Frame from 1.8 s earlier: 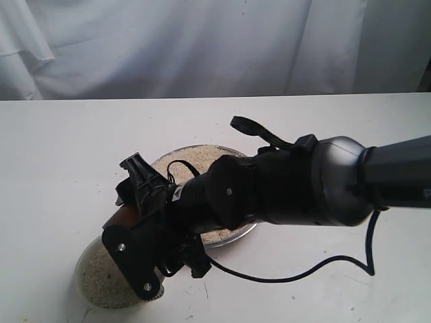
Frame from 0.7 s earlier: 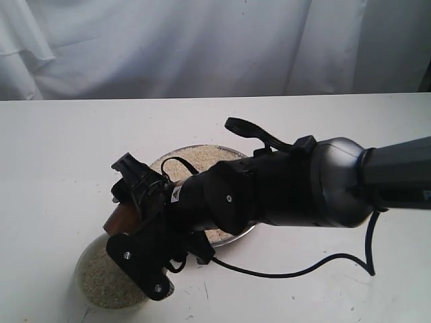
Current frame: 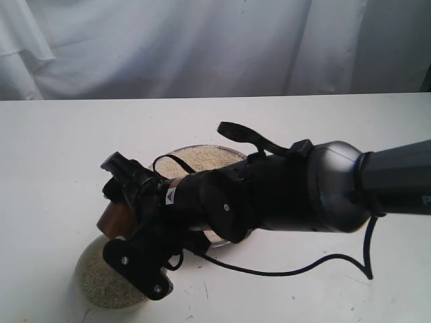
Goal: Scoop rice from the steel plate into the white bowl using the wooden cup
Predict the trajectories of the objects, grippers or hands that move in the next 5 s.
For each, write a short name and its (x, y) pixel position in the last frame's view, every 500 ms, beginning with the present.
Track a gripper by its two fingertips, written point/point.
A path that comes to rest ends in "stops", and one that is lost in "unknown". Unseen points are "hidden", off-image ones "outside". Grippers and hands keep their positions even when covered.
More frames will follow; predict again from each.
wooden cup: (119, 220) (112, 230) (104, 223) (102, 205) (105, 174) (137, 110) (216, 106) (286, 82) (328, 82) (353, 87) (354, 97)
robot's right gripper: (149, 226)/(111, 191) (145, 228)/(102, 198) (136, 216)/(90, 188) (141, 227)/(96, 198) (116, 203)/(103, 143) (118, 127)/(153, 73) (202, 135)/(242, 99) (268, 105)/(309, 72) (309, 101)/(354, 81) (328, 106)/(375, 89) (335, 101)/(383, 81)

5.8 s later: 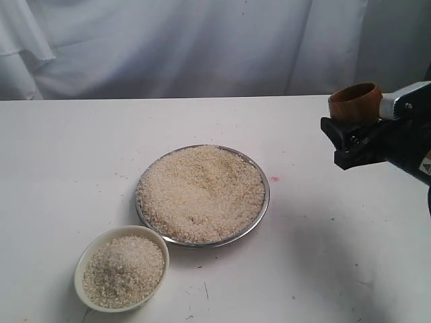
wooden cup: (356, 112) (334, 127) (319, 140) (304, 153) (285, 168) (292, 153) (301, 128) (294, 140) (289, 148) (291, 147) (293, 149)
robot's right gripper: (327, 122)/(366, 104) (305, 140)/(330, 119) (296, 150)/(315, 133) (282, 168)/(295, 150) (267, 187)/(276, 164) (270, 168)/(283, 147) (276, 138)/(295, 123) (269, 159)/(283, 140) (268, 163)/(282, 143) (269, 155)/(284, 140) (269, 149)/(285, 135)

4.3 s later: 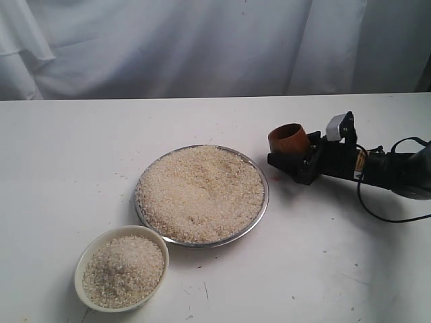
robot's right gripper: (269, 158)/(283, 141) (270, 149)/(287, 136) (270, 119)/(286, 101) outside (376, 7)/(376, 7) outside outside outside outside stops

